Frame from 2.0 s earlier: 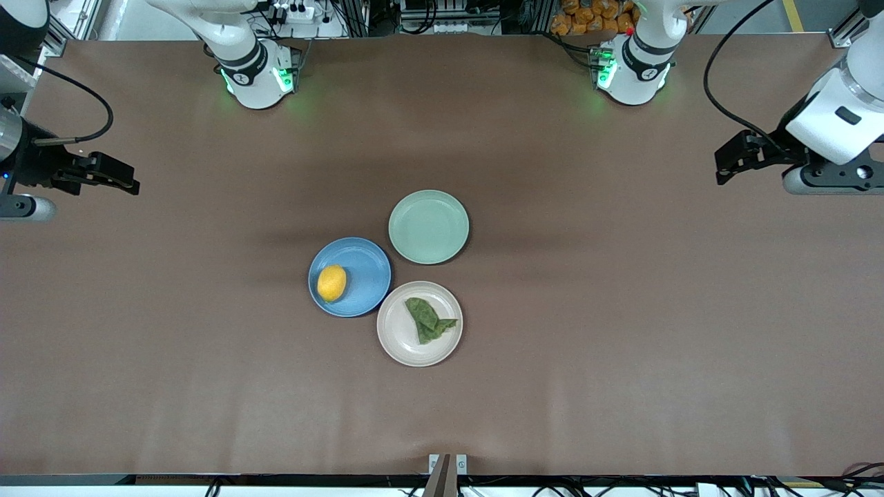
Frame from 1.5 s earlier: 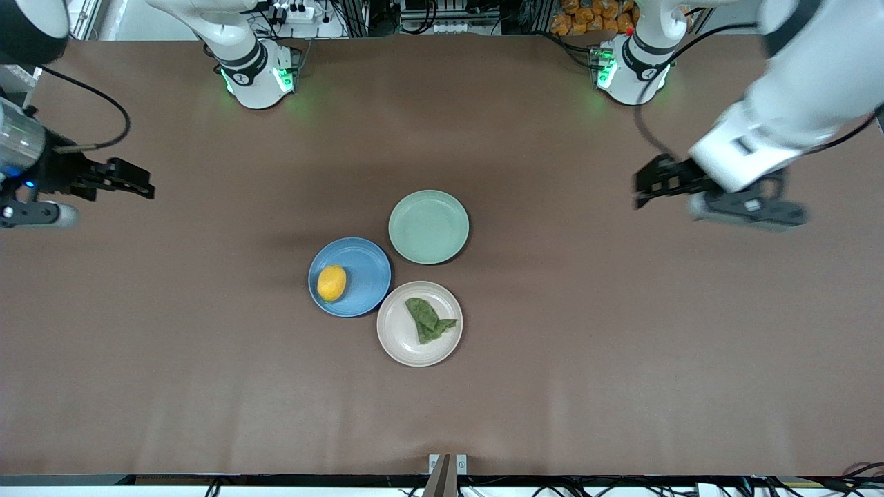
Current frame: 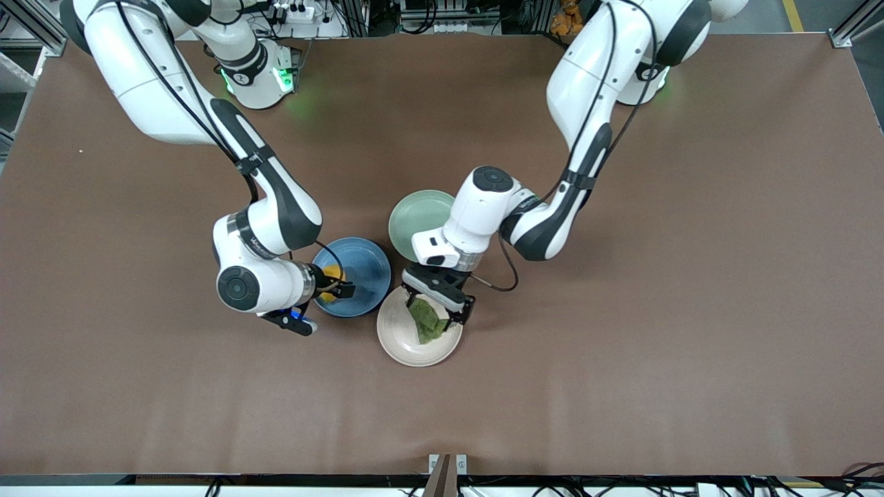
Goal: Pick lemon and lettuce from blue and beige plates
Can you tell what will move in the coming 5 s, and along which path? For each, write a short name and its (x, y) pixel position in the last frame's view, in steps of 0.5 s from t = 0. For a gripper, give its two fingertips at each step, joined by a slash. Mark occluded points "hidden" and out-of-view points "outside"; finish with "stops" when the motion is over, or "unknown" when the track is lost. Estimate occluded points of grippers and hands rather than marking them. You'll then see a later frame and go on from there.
yellow lemon: (331, 283) (331, 283) (319, 283) (263, 281) (229, 279) (216, 277) stops
green lettuce leaf: (428, 320) (428, 320) (428, 320) (428, 320) (428, 320) (426, 320) (423, 318) (432, 313) hidden hidden (606, 309)
robot's left gripper: (409, 307)/(444, 329) (407, 312)/(440, 333) (414, 314)/(445, 335) (410, 310)/(441, 330) (408, 308)/(437, 327) (411, 312)/(433, 326) (414, 318)/(415, 318) (432, 305)/(433, 306) (535, 280)/(536, 280) (609, 300)/(611, 300) (616, 308)/(638, 307)
robot's right gripper: (314, 272)/(347, 285) (318, 269)/(350, 281) (318, 271)/(340, 279) (251, 267)/(274, 274) (211, 268)/(234, 272) (205, 264)/(228, 268) (195, 266)/(230, 271) (125, 259)/(170, 262) (78, 207)/(133, 208) (91, 202)/(145, 202) (90, 201)/(145, 201)

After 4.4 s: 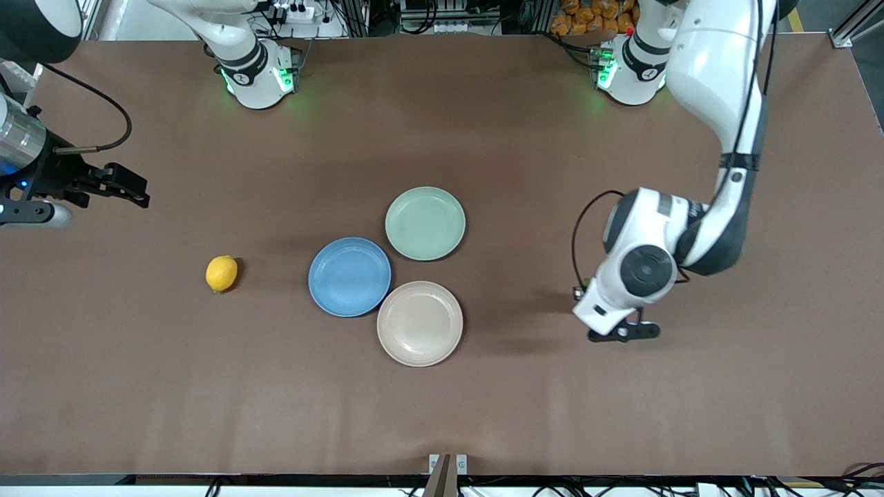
robot's left gripper: (599, 297)/(600, 297) (619, 307)/(634, 306) (631, 291)/(679, 288) (667, 239)/(724, 237) (677, 228)/(736, 230) (699, 229)/(759, 230) (709, 230)/(768, 230) (717, 222)/(779, 222) (736, 215)/(799, 214) (759, 195)/(824, 192) (760, 187)/(825, 184)

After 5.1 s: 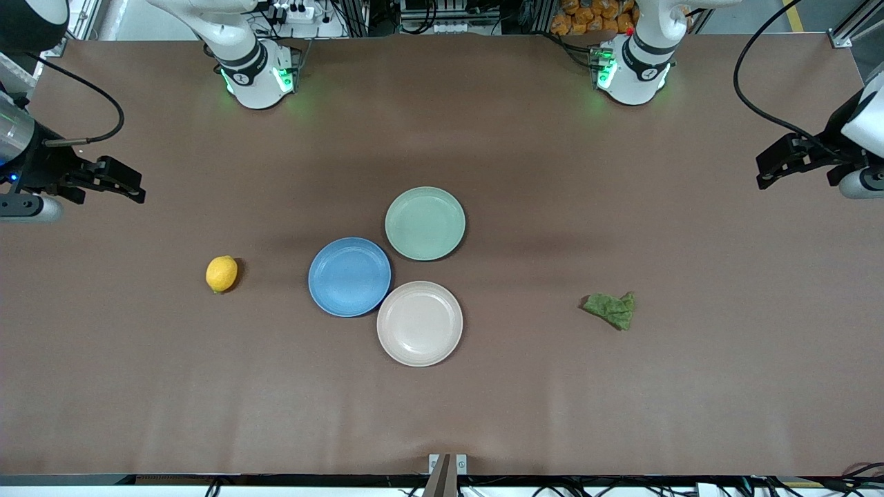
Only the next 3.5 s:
robot's left gripper: (763, 184)/(828, 180) (762, 182)/(827, 178) (760, 182)/(825, 179) (759, 181)/(825, 179) (765, 172)/(832, 172) (764, 172)/(831, 172) (763, 172)/(830, 172) (749, 169)/(813, 172)

